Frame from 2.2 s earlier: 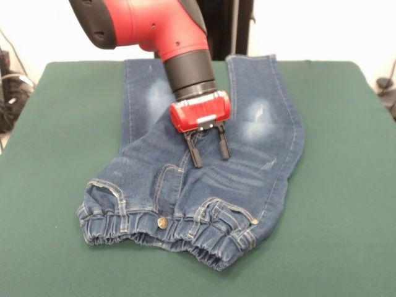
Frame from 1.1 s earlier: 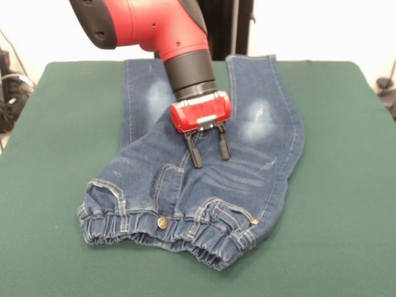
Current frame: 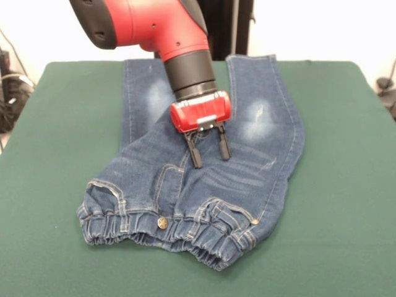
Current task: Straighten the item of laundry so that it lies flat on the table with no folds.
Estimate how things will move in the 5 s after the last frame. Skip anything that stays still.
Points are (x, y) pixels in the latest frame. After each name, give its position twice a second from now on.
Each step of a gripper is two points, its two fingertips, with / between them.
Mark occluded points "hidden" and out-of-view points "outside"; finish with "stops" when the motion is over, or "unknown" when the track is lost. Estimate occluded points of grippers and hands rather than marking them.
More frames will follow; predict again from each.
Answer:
gripper: (224, 159)/(204, 165) (224, 159)/(203, 165) (224, 159)/(203, 165) (224, 159)/(203, 165) (224, 159)/(203, 165) (208, 163)/(206, 164) (208, 164)/(208, 164) (212, 163)/(212, 163) (235, 155)/(235, 155) (222, 149)/(222, 149) (219, 151)/(219, 151)

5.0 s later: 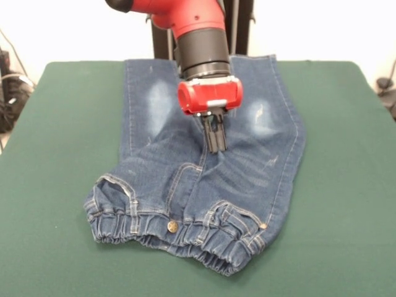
gripper: (219, 151)/(219, 151) (216, 152)/(216, 152) (217, 152)/(195, 156) (213, 149)/(190, 152) (194, 134)/(165, 134) (182, 147)/(152, 148) (178, 168)/(150, 168) (205, 185)/(176, 184) (231, 197)/(206, 199) (225, 205)/(200, 206) (193, 205)/(166, 205)

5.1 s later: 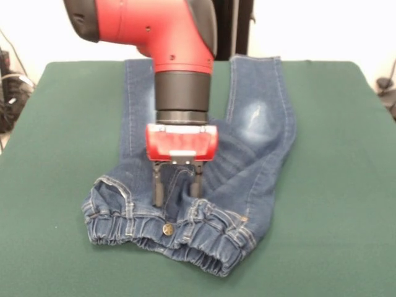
blue denim jeans: (194, 161) (192, 162) (193, 163) (193, 163) (193, 163) (193, 163) (192, 163) (193, 164) (198, 166) stops
gripper: (192, 205)/(165, 205) (189, 209)/(162, 210) (191, 215)/(164, 216) (191, 217)/(164, 218) (191, 218)/(164, 218) (189, 219)/(166, 219) (178, 220)/(178, 220) (179, 219)/(179, 219) (202, 213)/(202, 213) (215, 211)/(215, 211) (208, 214)/(208, 214)

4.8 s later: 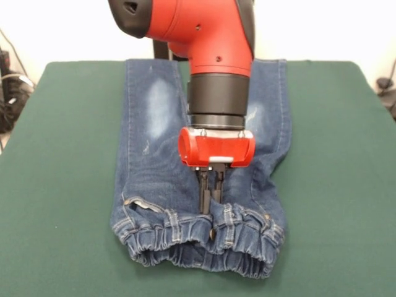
blue denim jeans: (201, 167) (199, 168) (198, 169) (198, 171) (195, 174) (191, 176) (188, 178) stops
gripper: (211, 213)/(211, 213) (200, 218)/(200, 218) (201, 221)/(201, 221) (199, 230)/(199, 230) (194, 233)/(194, 233) (186, 234)/(186, 234) (186, 237)/(172, 235) (193, 242)/(164, 237) (175, 223)/(144, 220) (124, 163)/(96, 160) (160, 131)/(132, 131)

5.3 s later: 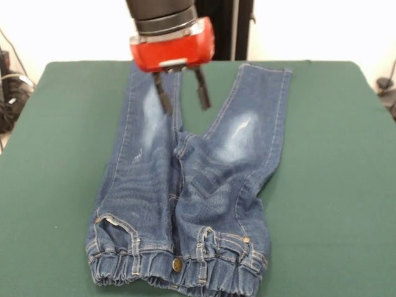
gripper: (194, 115)/(167, 118) (222, 66)/(197, 71) (229, 54)/(207, 60) (244, 96)/(223, 103) (252, 110)/(234, 118) (251, 92)/(235, 99) (251, 86)/(236, 91) (257, 91)/(242, 95) stops

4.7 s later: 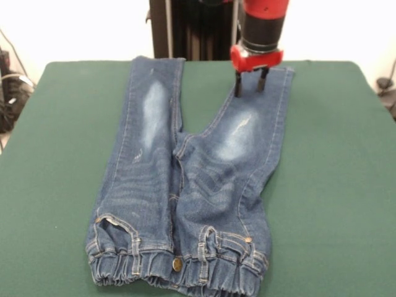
blue denim jeans: (188, 178) (188, 178) (187, 178) (187, 178) (187, 178) (187, 178) (187, 178) (187, 178) (188, 177) (190, 171) (191, 163)
gripper: (257, 92)/(240, 95) (257, 92)/(240, 96) (245, 95)/(240, 96) (242, 96)/(242, 96) (242, 95)/(242, 95) (242, 95)/(242, 95) (242, 95)/(242, 95) (242, 95)/(242, 95) (242, 94)/(242, 94) (235, 80)/(235, 80) (227, 68)/(227, 68)

